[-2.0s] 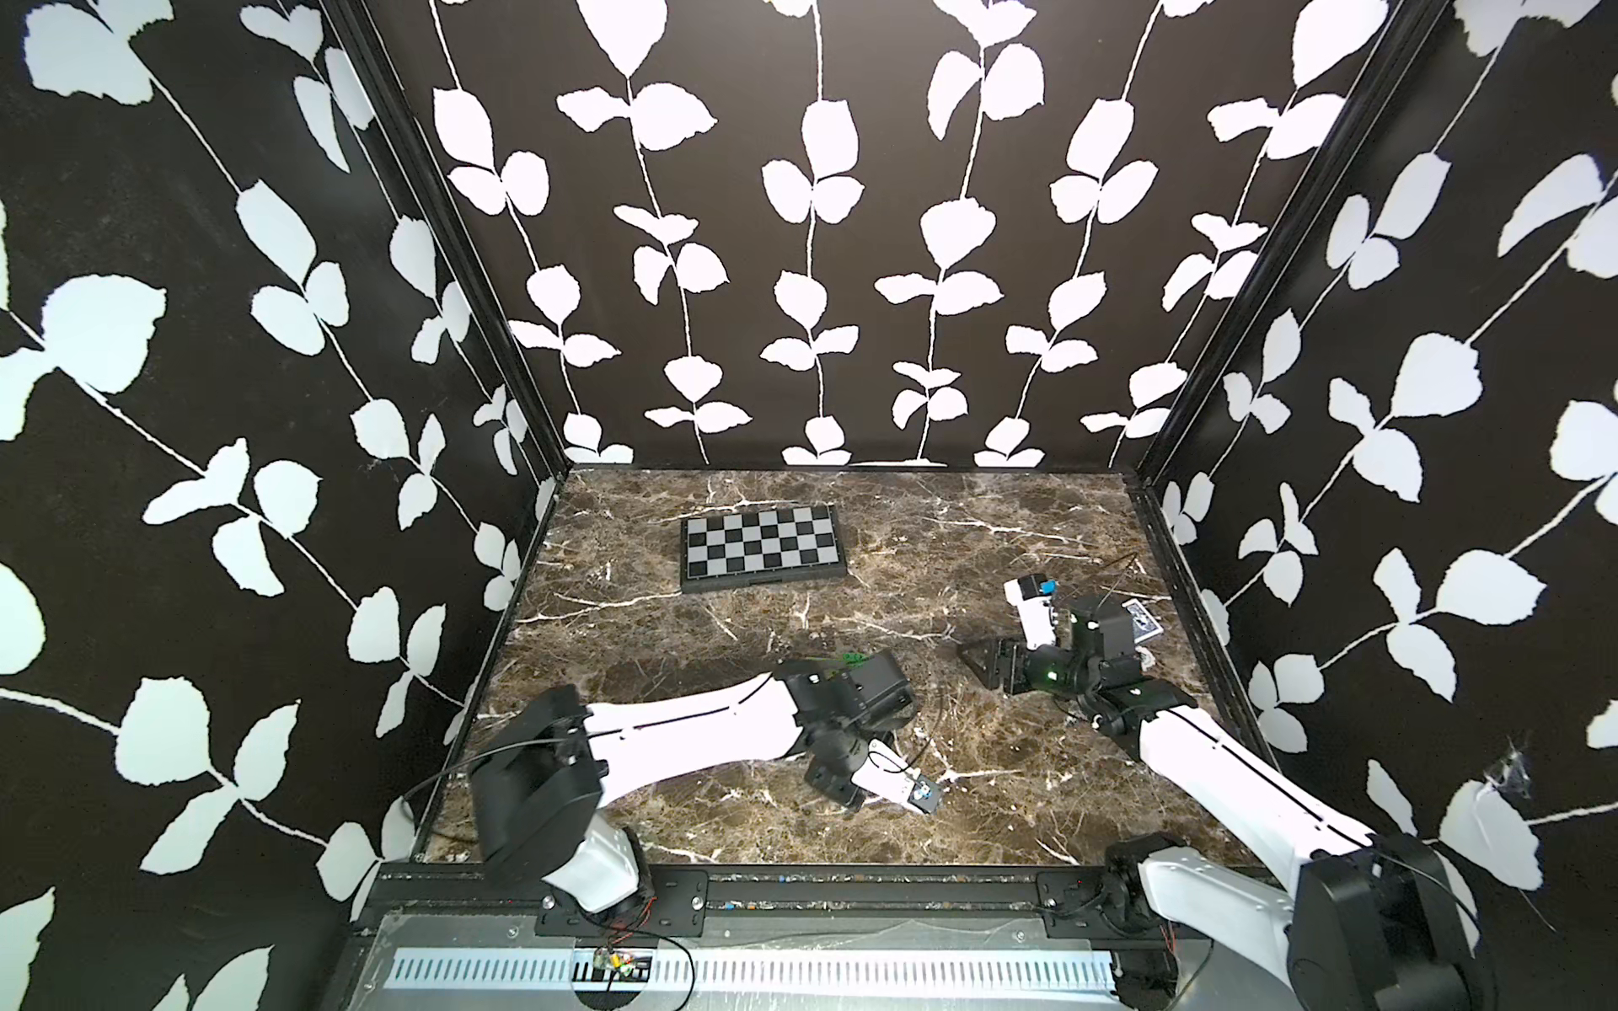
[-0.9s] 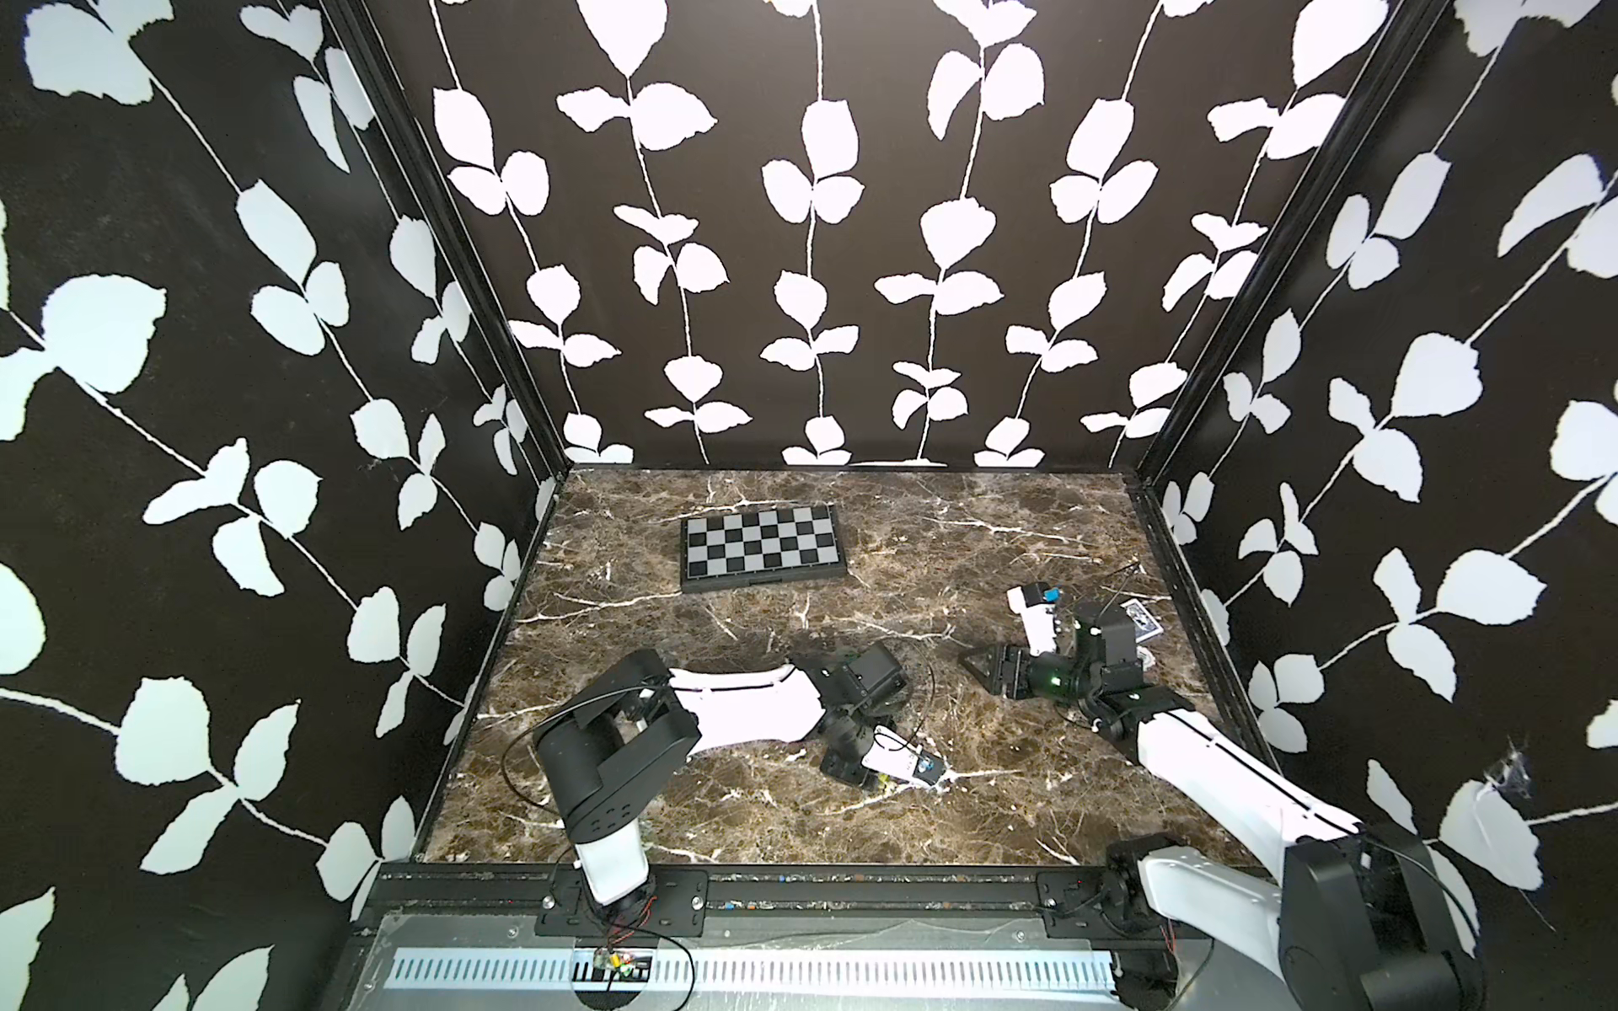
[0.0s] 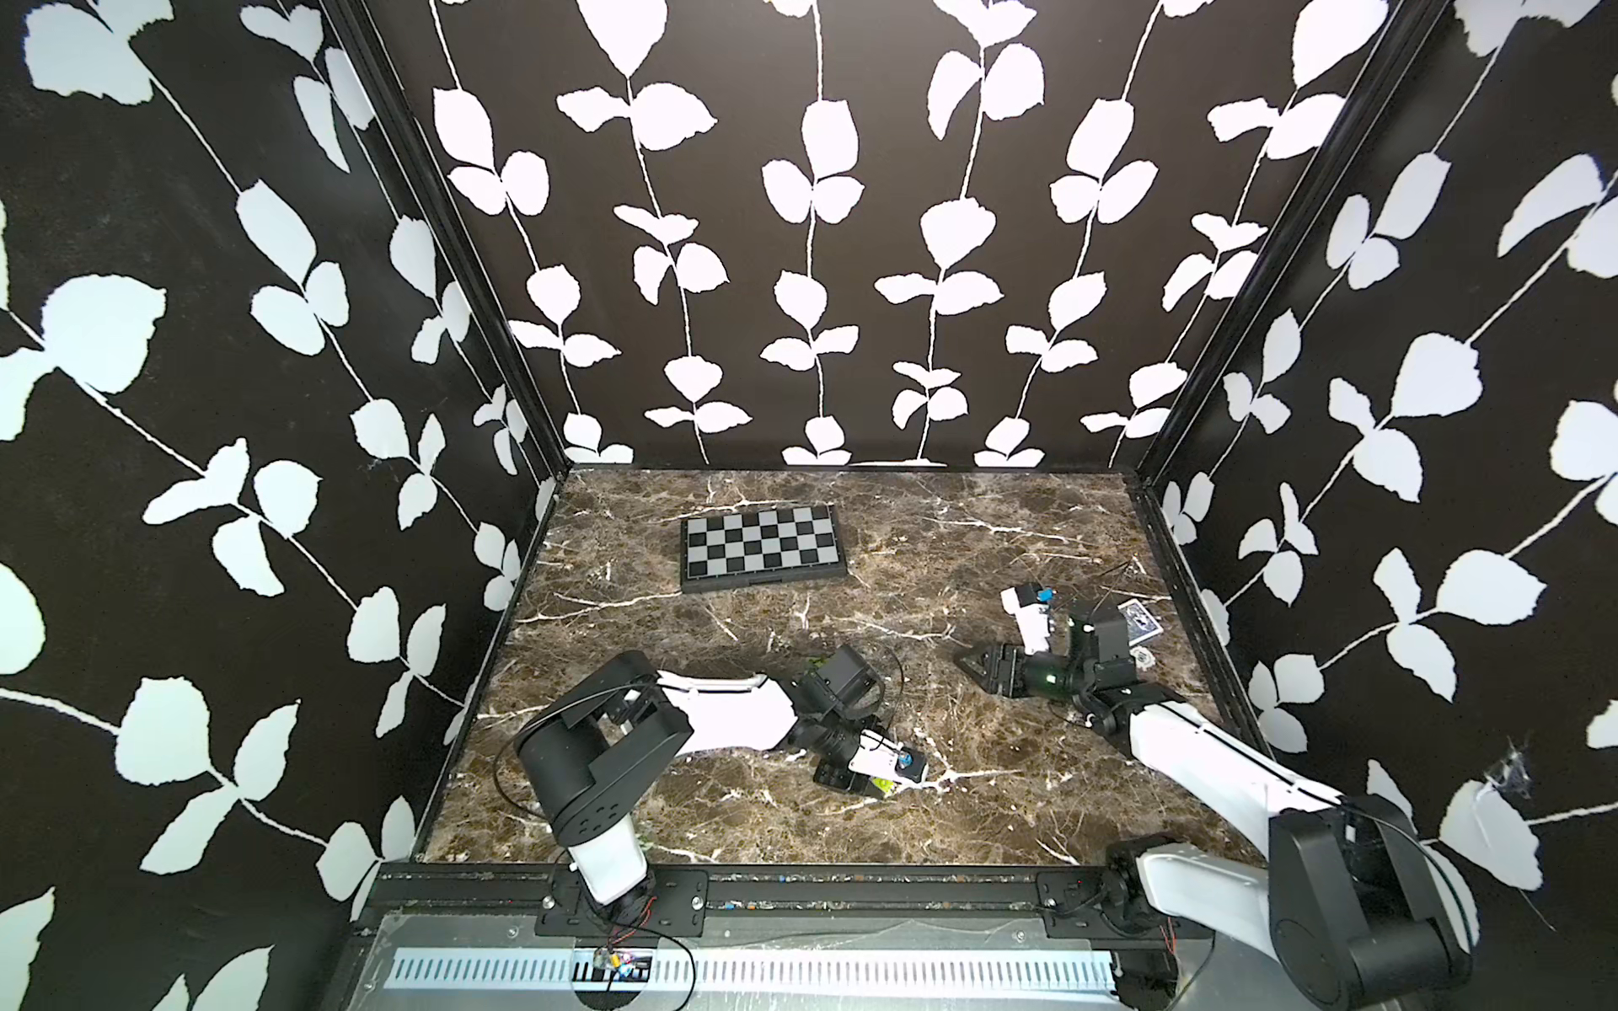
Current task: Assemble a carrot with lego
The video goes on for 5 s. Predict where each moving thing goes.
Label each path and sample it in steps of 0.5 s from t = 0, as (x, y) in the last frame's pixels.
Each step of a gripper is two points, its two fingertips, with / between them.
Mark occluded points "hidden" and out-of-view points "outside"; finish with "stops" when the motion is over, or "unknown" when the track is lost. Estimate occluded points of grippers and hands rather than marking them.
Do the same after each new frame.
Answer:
lime green lego brick: (882, 784) (882, 785) (885, 766) (836, 691) (803, 655) stops
robot's left gripper: (889, 767)/(879, 796) (882, 773)/(875, 795) (876, 769)/(871, 790) (850, 671)/(852, 695) (798, 650)/(799, 671) stops
robot's right gripper: (955, 658)/(974, 659) (954, 659)/(972, 660) (959, 656)/(983, 655) (940, 631)/(971, 623) (864, 644)/(891, 646) (846, 656)/(865, 660) stops

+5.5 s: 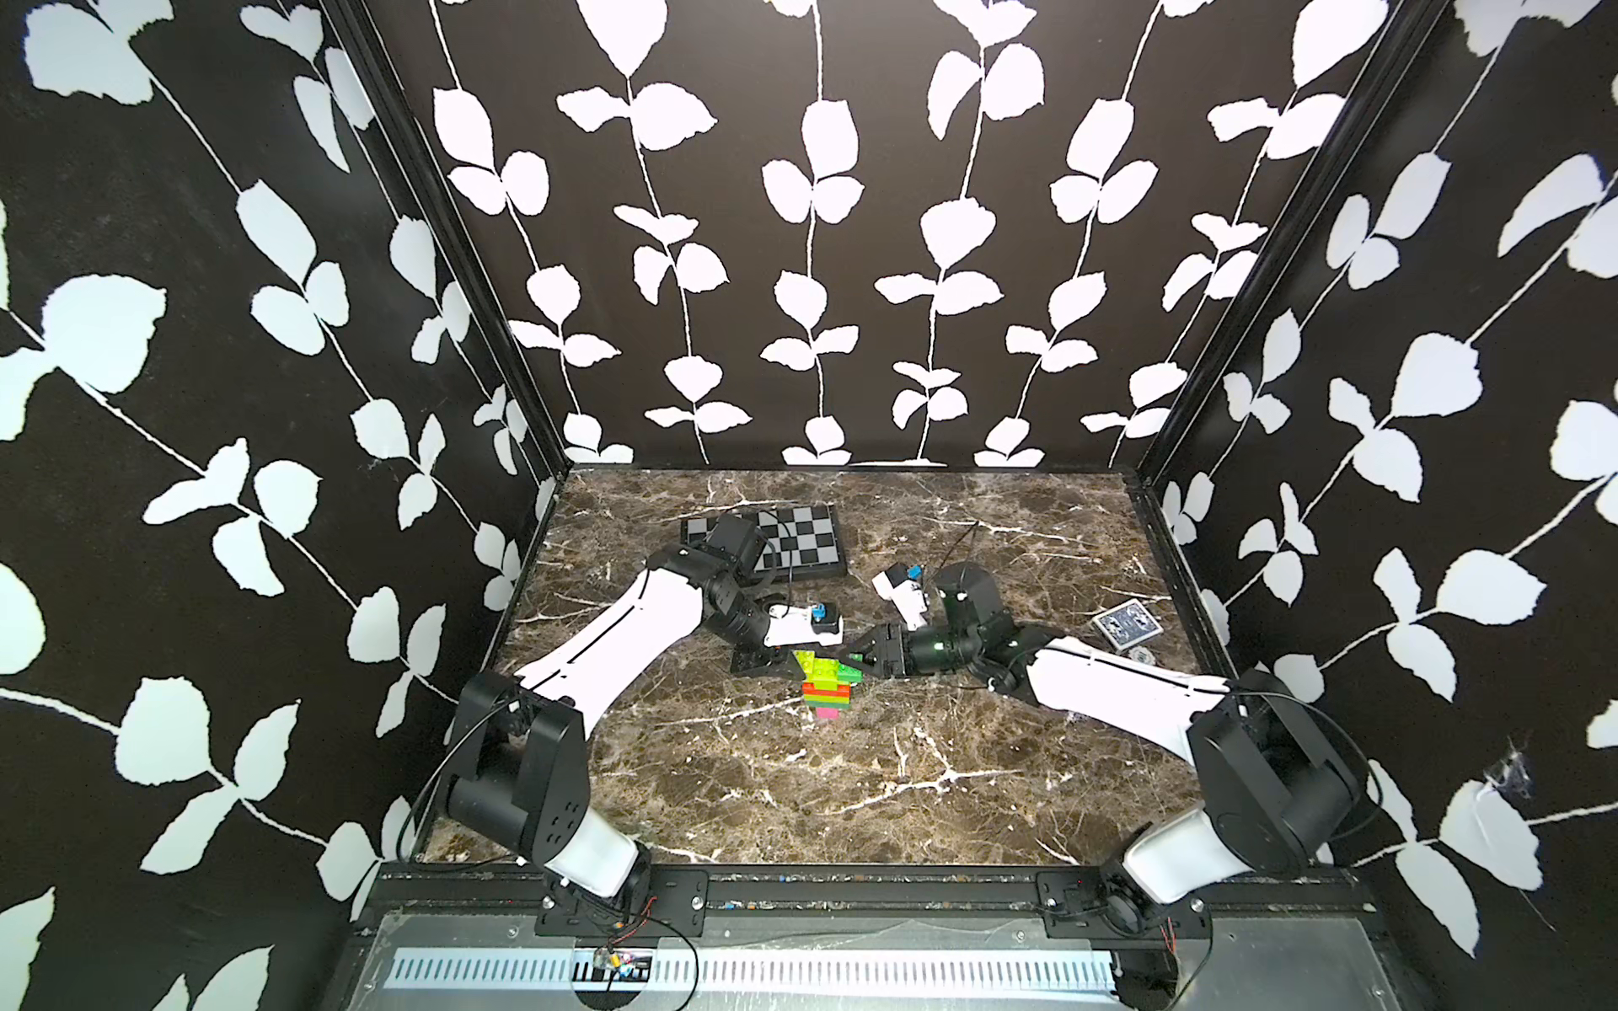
lime green lego brick: (804, 660) (802, 662) (801, 665) (799, 665) (799, 662) (822, 648) (886, 623) (882, 645) stops
multicolored lego stack: (829, 685) (827, 687) (827, 687) (825, 687) (823, 689) (838, 683) (882, 673) (882, 695) stops
robot's left gripper: (803, 656)/(801, 675) (803, 653)/(801, 680) (801, 630)/(804, 670) (765, 572)/(784, 605) (764, 571)/(783, 604) (766, 572)/(785, 603) (779, 580)/(800, 595) (817, 596)/(836, 611) (823, 596)/(841, 610) (786, 572)/(815, 587) (638, 570)/(698, 580)
robot's right gripper: (842, 659)/(858, 661) (850, 659)/(876, 660) (854, 657)/(882, 628) (826, 702)/(841, 650) (815, 701)/(822, 673) (818, 686)/(822, 670) (884, 656)/(892, 658) (881, 672)/(892, 684) (892, 660)/(914, 686) (937, 644)/(971, 664) (1052, 591)/(1116, 603)

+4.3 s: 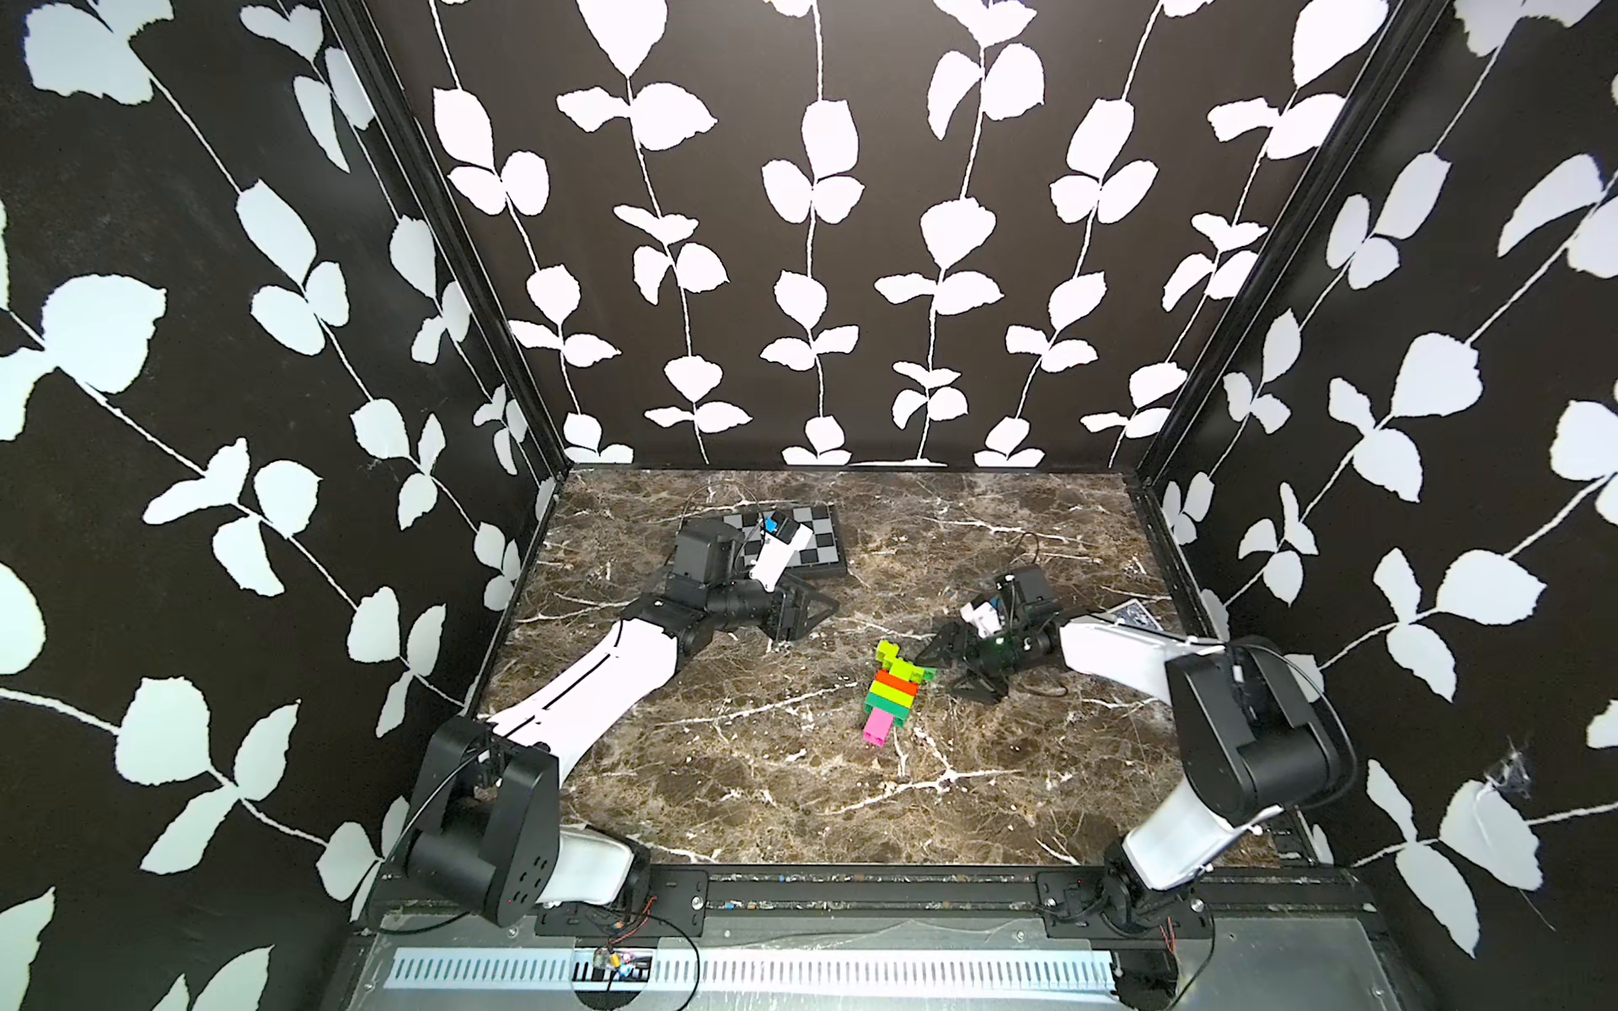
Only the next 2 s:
robot's left gripper: (813, 590)/(835, 604) (674, 550)/(725, 562) (630, 601)/(689, 608) stops
robot's right gripper: (919, 661)/(948, 687) (1010, 579)/(1072, 588) (1063, 610)/(1126, 621) stops

